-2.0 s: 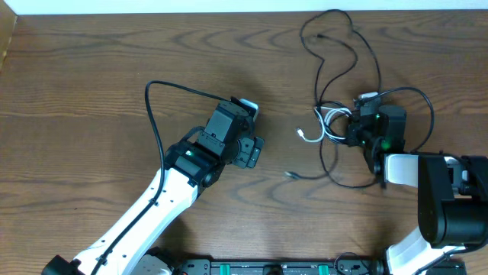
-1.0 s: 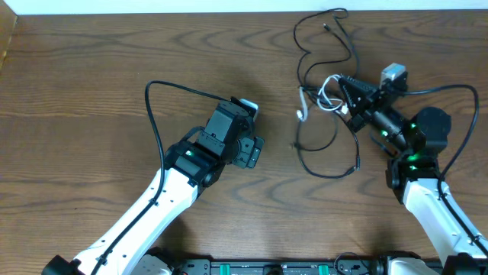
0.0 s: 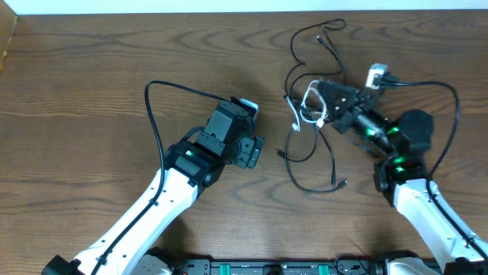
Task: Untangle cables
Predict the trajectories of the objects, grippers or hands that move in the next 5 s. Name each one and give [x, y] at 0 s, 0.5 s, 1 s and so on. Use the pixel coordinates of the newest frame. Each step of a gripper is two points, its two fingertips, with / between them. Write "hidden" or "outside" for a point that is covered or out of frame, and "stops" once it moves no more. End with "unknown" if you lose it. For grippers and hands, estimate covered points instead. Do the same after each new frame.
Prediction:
white cable: [308, 106] [303, 112] [300, 109] [300, 109] [311, 98] [312, 98] [312, 96] [312, 95] [312, 98] [313, 112] [313, 115]
short black cable: [311, 128] [307, 133] [301, 129] [301, 129] [311, 120] [312, 120] [311, 120] [310, 119] [308, 120] [299, 130] [297, 132]
robot's left gripper: [230, 128]/[259, 143] [230, 128]/[259, 143] [223, 132]/[252, 148] [230, 131]/[258, 148] [277, 126]/[303, 129] [277, 110]/[303, 107] [287, 112]/[315, 111] [301, 120]/[330, 122] [280, 107]/[308, 106] [271, 103]/[297, 104] [270, 105]/[296, 106]
robot's right gripper: [320, 86]/[320, 86] [316, 88]/[316, 88] [308, 89]/[308, 89] [308, 90]/[308, 90] [327, 75]/[327, 75] [325, 76]/[325, 76] [324, 77]/[324, 77] [324, 76]/[324, 76] [335, 80]/[335, 80] [331, 92]/[331, 92] [323, 102]/[333, 103]

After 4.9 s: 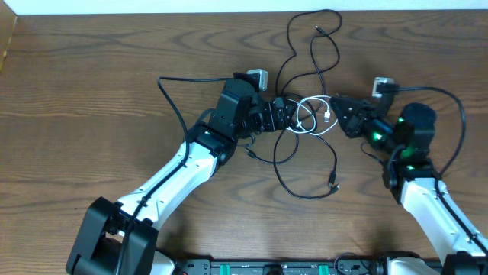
white cable: [313, 115] [313, 115] [313, 115] [311, 115] [307, 115] [311, 117] [317, 116] [320, 114] [321, 113] [318, 116] [312, 127]
long black cable: [307, 89] [307, 89] [307, 89] [306, 90] [305, 90] [306, 90] [311, 92] [314, 95] [314, 96] [313, 102] [307, 117]
short black cable: [297, 132] [297, 132] [297, 132] [296, 133] [294, 133] [297, 134] [308, 134] [314, 135] [315, 135] [316, 139] [309, 150]
robot's left gripper: [270, 105]/[296, 106] [270, 106]/[296, 106] [269, 106]/[295, 107] [269, 106]/[295, 107] [269, 106]/[295, 107] [269, 106]/[295, 107] [269, 106]/[295, 107] [269, 106]/[295, 107] [281, 113]/[304, 123] [278, 127]/[296, 147] [274, 121]/[296, 140]
robot's right gripper: [331, 100]/[335, 101] [317, 120]/[329, 128] [324, 129]/[338, 140] [319, 118]/[327, 126] [317, 128]/[317, 128] [322, 115]/[322, 115] [331, 97]/[331, 97] [331, 91]/[331, 91] [333, 90]/[333, 90] [327, 91]/[327, 91] [322, 94]/[322, 94]

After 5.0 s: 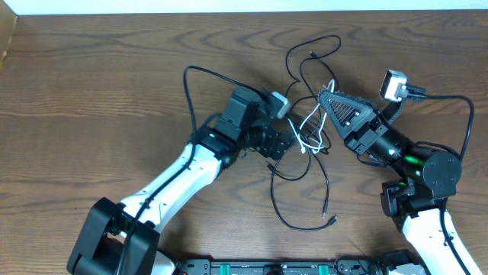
white cable: [312, 127] [313, 127] [314, 129] [316, 131] [339, 134] [333, 130] [333, 131] [336, 130] [335, 129] [326, 112] [344, 114]
long black cable: [307, 117] [307, 117] [305, 125] [304, 134] [309, 142] [304, 138] [304, 138] [304, 138] [303, 138] [298, 132] [300, 131]
short black cable: [309, 150] [309, 150] [312, 152] [316, 155] [343, 159] [323, 158] [324, 157] [325, 157] [323, 159] [309, 141] [321, 151]
robot's left gripper: [274, 121]/[296, 140] [287, 125]/[305, 150] [266, 90]/[295, 106] [278, 104]/[302, 124] [294, 115]/[310, 143] [305, 123]/[316, 155] [305, 114]/[308, 149] [322, 130]/[320, 165] [322, 147]/[321, 150] [303, 127]/[304, 129] [292, 130]/[293, 132]
robot's right gripper: [322, 94]/[322, 94] [317, 94]/[317, 94] [316, 97]/[316, 97] [327, 89]/[327, 89] [353, 69]/[353, 69] [353, 71]/[353, 71] [351, 73]/[351, 73] [349, 74]/[349, 74] [348, 74]/[348, 74] [347, 75]/[347, 75] [356, 69]/[356, 69]

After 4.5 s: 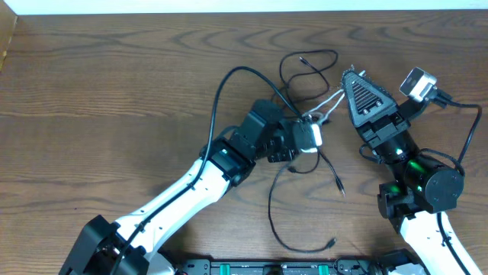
white cable: [326, 112] [344, 114] [363, 116] [368, 117] [365, 118] [364, 118] [364, 118] [358, 109] [339, 79] [294, 79] [218, 94]
long black cable: [298, 132] [300, 131] [302, 130] [303, 130] [303, 130] [303, 130] [303, 130] [302, 128] [298, 125] [295, 123] [294, 122]
short black cable: [309, 141] [321, 151] [333, 161] [338, 165] [338, 165] [338, 165] [338, 165] [335, 161] [315, 151] [302, 147] [300, 147]
robot's left gripper: [303, 127]/[304, 129] [292, 130]/[293, 132] [288, 121]/[297, 157] [298, 124]/[305, 163] [306, 107]/[316, 146] [323, 107]/[331, 142] [348, 118]/[356, 148] [346, 111]/[347, 113] [290, 36]/[292, 37] [263, 31]/[264, 32] [205, 22]/[206, 22]
robot's right gripper: [347, 75]/[347, 75] [356, 69]/[356, 69] [421, 51]/[421, 51] [414, 55]/[414, 55] [408, 57]/[408, 57] [408, 57]/[408, 57] [408, 57]/[408, 57] [407, 58]/[407, 58] [413, 56]/[413, 56] [394, 63]/[393, 63] [390, 65]/[387, 66]

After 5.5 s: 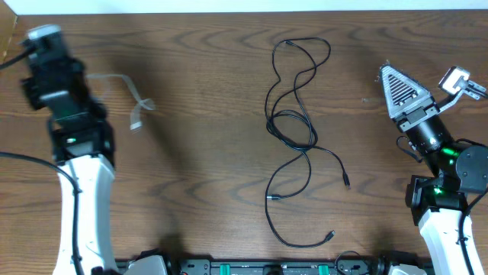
white cable: [111, 92] [21, 155] [63, 134] [73, 137] [74, 143] [75, 148] stops
robot's left gripper: [32, 54]/[33, 54] outside outside/[7, 101] [11, 142]/[40, 111] [70, 138]/[82, 104] [74, 146]/[84, 110] [72, 163]/[96, 131] [172, 113]/[208, 114] [239, 110]/[269, 125] [259, 111]/[268, 136] [276, 117]/[271, 147]
robot's right gripper: [384, 69]/[382, 69] [379, 73]/[377, 72] [378, 73]/[376, 73] [378, 74]/[376, 73] [377, 74]/[375, 74] [377, 74]/[375, 74] [376, 75]/[375, 74] [358, 88]/[361, 101] [356, 94]/[364, 111] [356, 95]/[367, 110] [360, 95]/[372, 111]

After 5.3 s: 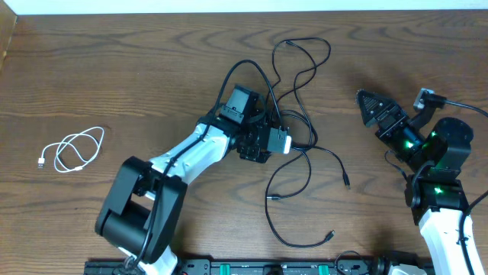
long black cable: [294, 122] [293, 120] [291, 118] [290, 119] [290, 126] [291, 134] [299, 140] [306, 146] [303, 141] [288, 132] [251, 144]
short black cable: [300, 147] [298, 144] [296, 141] [297, 124] [301, 86] [307, 92] [315, 102] [323, 112] [312, 108] [282, 99] [224, 108]
robot's left gripper: [278, 123]/[271, 152] [282, 131]/[276, 153] [280, 142]/[278, 147] [287, 101]/[287, 103] [275, 74]/[276, 75] [291, 83]/[292, 84] [309, 98]/[310, 99] [323, 112]/[325, 114] [291, 100]/[292, 101] [215, 89]/[217, 89] [167, 91]/[169, 91]
robot's right gripper: [361, 94]/[374, 111] [362, 94]/[375, 111] [362, 94]/[375, 111] [356, 91]/[365, 100] [328, 95]/[330, 101] [310, 103]/[314, 111] [306, 103]/[310, 112] [308, 107]/[310, 110] [310, 107]/[310, 107] [334, 112]/[334, 112] [364, 120]/[364, 120]

